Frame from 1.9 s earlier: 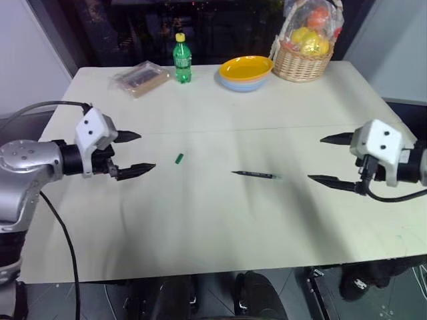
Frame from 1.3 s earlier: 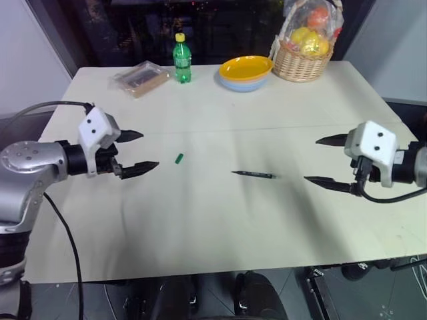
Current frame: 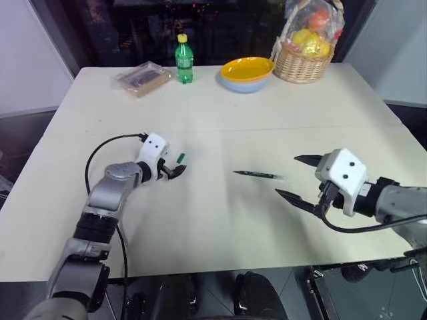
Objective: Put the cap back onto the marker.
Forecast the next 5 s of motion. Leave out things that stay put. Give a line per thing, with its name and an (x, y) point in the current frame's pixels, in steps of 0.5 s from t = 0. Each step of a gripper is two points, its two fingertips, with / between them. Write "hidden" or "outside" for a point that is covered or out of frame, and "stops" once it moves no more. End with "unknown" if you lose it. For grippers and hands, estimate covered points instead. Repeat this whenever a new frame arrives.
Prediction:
green marker cap: (179, 159) (176, 158) (172, 158) (168, 151) (173, 145) (168, 151) (163, 157) (162, 157) (173, 151) (183, 157) (188, 156)
black marker: (258, 175) (258, 175) (258, 175) (258, 175) (258, 175) (258, 175) (258, 175) (255, 171) (273, 163) (256, 156) (243, 157)
left gripper: (169, 153)/(187, 166) (170, 154)/(182, 163) (171, 155)/(177, 160) (171, 148)/(172, 151) (177, 144)/(178, 149) (172, 150)/(174, 155) (167, 155)/(168, 161) (166, 155)/(168, 160) (177, 149)/(179, 155) (187, 155)/(188, 160) (192, 154)/(193, 160)
right gripper: (294, 158)/(274, 189) (293, 158)/(274, 190) (292, 158)/(273, 190) (288, 161)/(270, 192) (277, 157)/(264, 183) (270, 162)/(260, 183) (264, 163)/(254, 183) (260, 171)/(258, 175) (278, 162)/(278, 167) (262, 154)/(261, 159) (249, 155)/(249, 160)

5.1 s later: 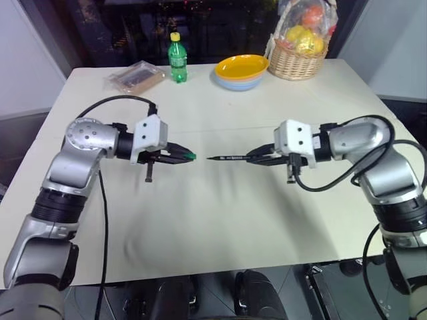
green marker cap: (189, 156) (192, 157) (193, 158) (193, 158) (194, 158) (197, 158) (195, 159) (194, 159) (195, 158) (186, 164) (209, 159)
black marker: (241, 158) (235, 157) (234, 157) (234, 157) (233, 158) (229, 158) (225, 159) (223, 161) (223, 159) (216, 163) (238, 160)
left gripper: (193, 154)/(193, 159) (196, 155)/(197, 161) (197, 156)/(198, 161) (197, 156)/(198, 161) (198, 156)/(199, 161) (202, 156)/(202, 161) (200, 157)/(201, 162) (199, 157)/(199, 163) (199, 156)/(200, 161) (205, 147)/(205, 170) (187, 137)/(194, 169)
right gripper: (246, 155)/(246, 161) (242, 154)/(241, 159) (240, 155)/(240, 160) (240, 155)/(240, 160) (240, 155)/(239, 161) (236, 156)/(235, 161) (232, 157)/(232, 163) (230, 158)/(230, 164) (230, 157)/(230, 163) (224, 159)/(223, 166) (244, 157)/(244, 163)

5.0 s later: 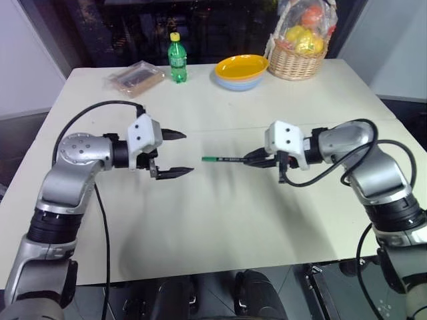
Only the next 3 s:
green marker cap: (209, 159) (285, 131) (328, 149) (342, 162) (323, 167) (316, 166) (318, 167)
black marker: (238, 160) (303, 146) (338, 166) (350, 180) (328, 187) (321, 187) (322, 189)
left gripper: (187, 137)/(194, 169) (186, 137)/(199, 166) (192, 136)/(205, 165) (196, 137)/(208, 167) (199, 141)/(211, 171) (204, 145)/(212, 175) (207, 145)/(213, 175)
right gripper: (244, 157)/(244, 163) (309, 148)/(306, 153) (343, 168)/(339, 171) (354, 180)/(350, 183) (369, 180)/(333, 185) (375, 172)/(342, 186) (390, 164)/(366, 195)

